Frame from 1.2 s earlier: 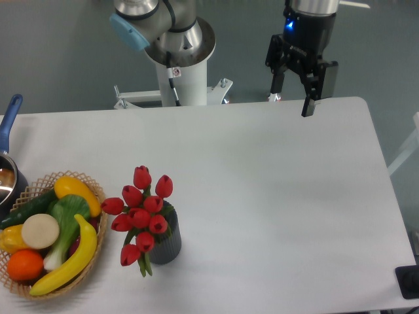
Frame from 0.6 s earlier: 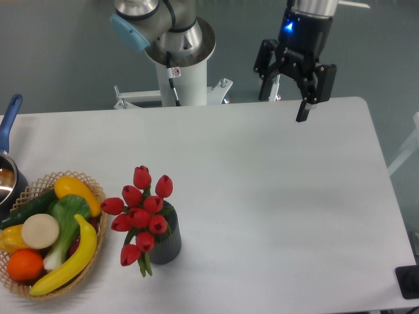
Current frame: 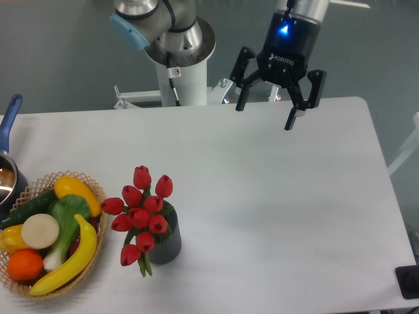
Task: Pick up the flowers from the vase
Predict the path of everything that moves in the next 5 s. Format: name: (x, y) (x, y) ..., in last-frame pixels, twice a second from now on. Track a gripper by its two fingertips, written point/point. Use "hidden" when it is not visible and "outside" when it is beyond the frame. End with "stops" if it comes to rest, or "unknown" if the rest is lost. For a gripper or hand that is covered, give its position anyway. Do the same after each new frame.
gripper: (285, 128)/(241, 111) (262, 136)/(215, 117) (240, 149)/(197, 129) (234, 156)/(192, 136) (220, 164)/(183, 143) (205, 185)/(172, 161) (192, 203)/(161, 176) (187, 221)/(157, 191) (179, 228)/(151, 198) (168, 234)/(141, 203) (163, 236)/(137, 205)

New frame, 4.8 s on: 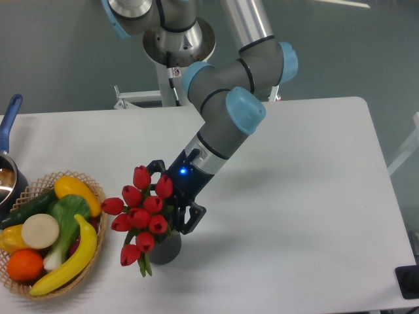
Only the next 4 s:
red tulip bouquet: (141, 216) (141, 216) (141, 217) (141, 218) (143, 217) (147, 208) (154, 184) (152, 168) (157, 159)
gripper: (165, 236)/(139, 204) (163, 241)/(138, 211) (157, 239)/(140, 218) (155, 237)/(140, 219) (153, 235)/(139, 218) (153, 230)/(140, 214) (158, 211)/(143, 194) (149, 199)/(133, 181) (155, 196)/(137, 177)

